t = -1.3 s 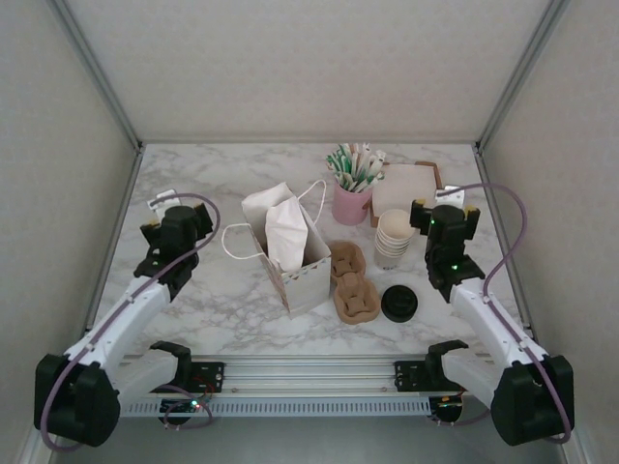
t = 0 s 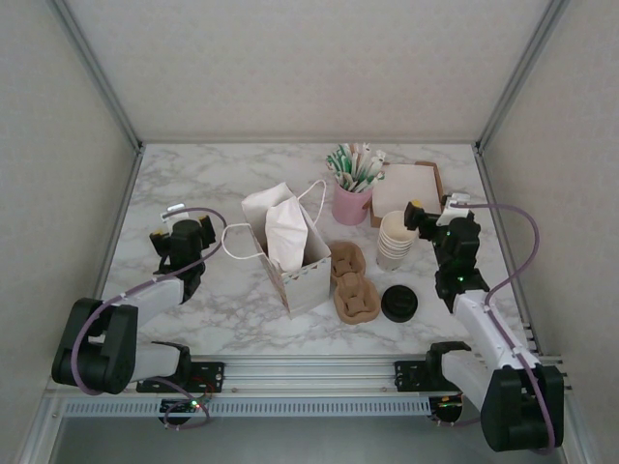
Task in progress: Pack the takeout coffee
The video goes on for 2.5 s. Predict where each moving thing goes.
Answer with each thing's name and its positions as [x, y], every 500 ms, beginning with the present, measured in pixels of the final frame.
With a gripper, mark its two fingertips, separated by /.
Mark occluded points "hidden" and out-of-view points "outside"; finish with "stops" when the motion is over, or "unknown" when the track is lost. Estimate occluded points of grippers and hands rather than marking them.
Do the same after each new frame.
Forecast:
robot's right gripper: [416, 202]/[451, 207] [450, 202]/[486, 216] [434, 214]/[467, 224] [421, 225]/[452, 232] [409, 227]/[440, 232] [409, 224]/[440, 229]

